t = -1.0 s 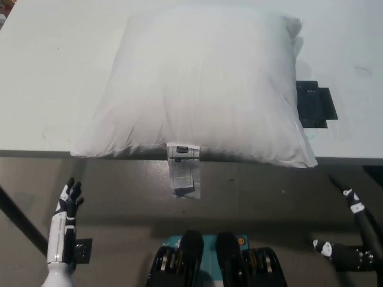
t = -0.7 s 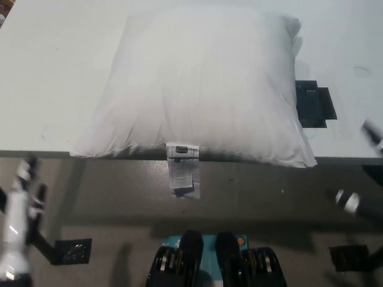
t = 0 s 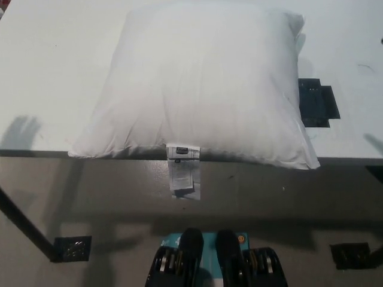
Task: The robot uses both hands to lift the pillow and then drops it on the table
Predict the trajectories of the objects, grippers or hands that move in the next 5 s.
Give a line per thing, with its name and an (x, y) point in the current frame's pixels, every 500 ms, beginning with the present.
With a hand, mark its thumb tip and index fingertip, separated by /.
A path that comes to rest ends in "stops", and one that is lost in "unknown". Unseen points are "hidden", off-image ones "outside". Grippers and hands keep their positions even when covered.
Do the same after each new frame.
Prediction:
white pillow: (203, 85) (203, 85) (203, 85) (203, 85) (203, 85) (203, 85) (205, 85) (205, 86) (205, 89) (196, 62) (189, 32)
left hand: outside outside outside outside (84, 0)/(75, 0) (105, 30)/(96, 23) (112, 53)/(104, 51) (109, 60)/(106, 65) (118, 72)/(118, 78) (114, 62)/(117, 54) (103, 29)/(109, 18)
right hand: outside outside outside outside (306, 33)/(346, 0) (288, 60)/(329, 2) (285, 67)/(327, 29) (273, 80)/(295, 60) (269, 103)/(280, 76) (263, 72)/(276, 34) (272, 14)/(293, 0)

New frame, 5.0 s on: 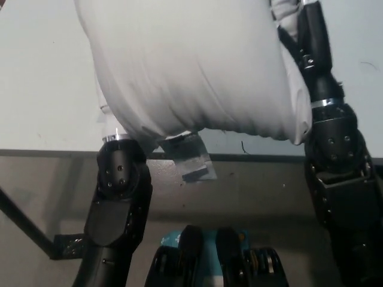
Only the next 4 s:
white pillow: (189, 32) (203, 12) (214, 12) (208, 22) (198, 60) (201, 82) (201, 84) (200, 87) (200, 87)
left hand: (103, 29)/(109, 18) (100, 10)/(108, 2) (104, 1)/(111, 0) (118, 12)/(122, 5) (117, 36)/(116, 27) (115, 49)/(111, 40) (113, 56)/(106, 49) (73, 143)/(65, 137) (102, 228)/(95, 223)
right hand: (272, 14)/(293, 0) (322, 0)/(344, 0) (341, 0)/(361, 0) (307, 10)/(330, 0) (268, 55)/(284, 9) (270, 81)/(280, 34) (288, 84)/(323, 11) (360, 213)/(382, 155) (309, 280)/(337, 216)

